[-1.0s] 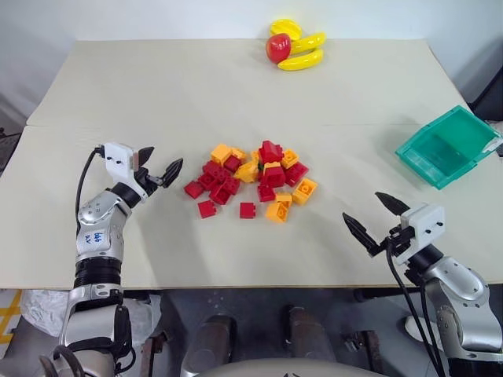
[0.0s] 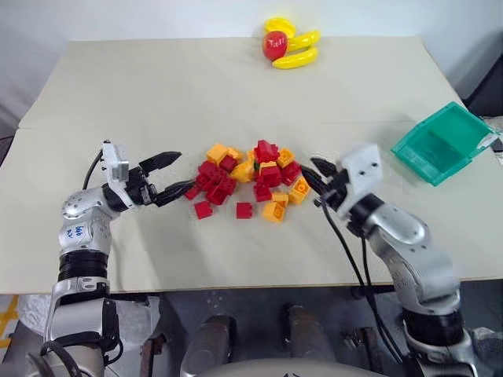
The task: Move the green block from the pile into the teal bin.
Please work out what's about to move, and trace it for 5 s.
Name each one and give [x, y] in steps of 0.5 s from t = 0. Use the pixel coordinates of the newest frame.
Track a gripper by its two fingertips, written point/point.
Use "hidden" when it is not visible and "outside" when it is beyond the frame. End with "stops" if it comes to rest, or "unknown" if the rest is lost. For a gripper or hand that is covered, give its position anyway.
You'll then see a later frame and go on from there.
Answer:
green block: hidden hidden [254, 163] [256, 163] [255, 163] [255, 163] [256, 163] [254, 163] [253, 158] [301, 138] [431, 135]
long orange brick: [299, 190] hidden hidden hidden hidden [347, 258] [349, 259] [348, 259] [339, 255] [351, 261] [354, 261]
red block: [266, 152] hidden hidden hidden hidden [317, 185] [319, 185] [321, 186] hidden [325, 185] [326, 185]
orange and red stacked block: [270, 174] hidden hidden hidden hidden [296, 183] [298, 183] [299, 184] hidden [303, 184] [305, 183]
small orange block: [284, 157] [278, 155] hidden hidden hidden [279, 141] [281, 141] [282, 141] hidden [286, 141] [287, 141]
red apple: [274, 46] [263, 41] [262, 45] [263, 45] [265, 44] [266, 42] [269, 42] [267, 41] [256, 41] [272, 41] [276, 40]
left gripper: [182, 154]/[196, 182] [188, 163]/[197, 197] [188, 162]/[200, 194] [188, 161]/[200, 193] [188, 160]/[200, 192] [189, 159]/[200, 191] [190, 163]/[201, 195] [191, 166]/[202, 199] [196, 165]/[208, 200] [232, 162]/[242, 198] [291, 153]/[301, 190]
right gripper: [310, 159]/[299, 166] [234, 152]/[229, 159] [251, 148]/[244, 156] [274, 154]/[266, 165] [289, 161]/[281, 174] [318, 167]/[305, 188] [330, 160]/[311, 190] [265, 149]/[249, 171] [250, 149]/[238, 170] [301, 129]/[287, 147] [425, 129]/[411, 140]

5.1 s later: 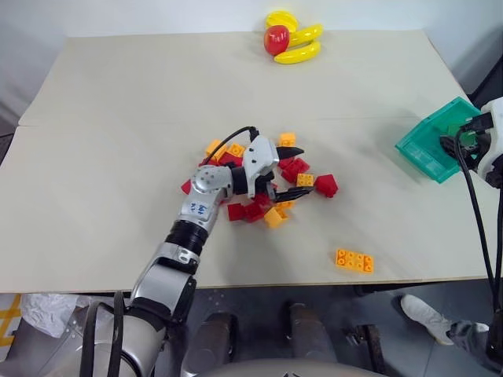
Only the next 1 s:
green block: [461, 135] [440, 142] [433, 150]
red apple: [277, 40] [281, 39] [267, 44]
left gripper: [304, 151]/[314, 188] [321, 135]/[337, 170] [246, 145]/[263, 173]
right gripper: [454, 130]/[439, 139] [464, 117]/[444, 123] [399, 167]/[378, 188]

